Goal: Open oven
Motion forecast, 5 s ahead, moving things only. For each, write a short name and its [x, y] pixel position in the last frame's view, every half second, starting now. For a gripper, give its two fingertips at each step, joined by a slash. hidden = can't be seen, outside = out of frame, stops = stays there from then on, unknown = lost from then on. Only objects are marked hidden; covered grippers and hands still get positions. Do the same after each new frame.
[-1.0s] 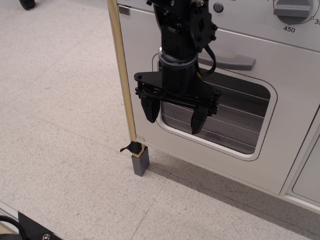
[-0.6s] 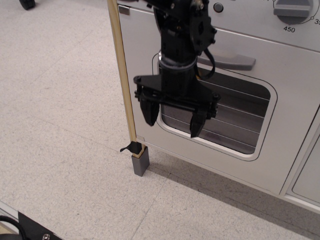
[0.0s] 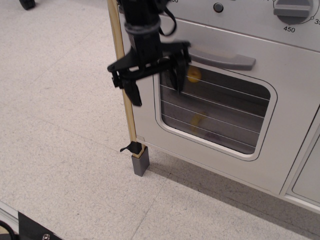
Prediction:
white oven door with window and gray handle: [213, 102] [213, 102] [213, 102] [213, 102] [213, 103] [203, 119] [186, 136] [179, 139] [184, 137] stops
black two-finger gripper: [138, 106]/[179, 92] [141, 75]/[170, 48] [173, 71]/[198, 41] [189, 80]/[213, 50] [187, 88]/[210, 56] [165, 103]/[193, 72] [137, 115]/[171, 88] [130, 113]/[169, 89] [153, 104]/[192, 78] [190, 114]/[229, 85] [194, 148]/[241, 119]

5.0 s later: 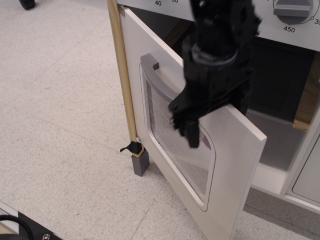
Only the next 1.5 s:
white oven door with window and gray handle: [184, 137] [150, 143] [117, 149] [91, 146]
black two-finger gripper: [194, 148]/[241, 119] [128, 145]/[177, 133] [62, 143]/[113, 147] [31, 128]/[75, 140]

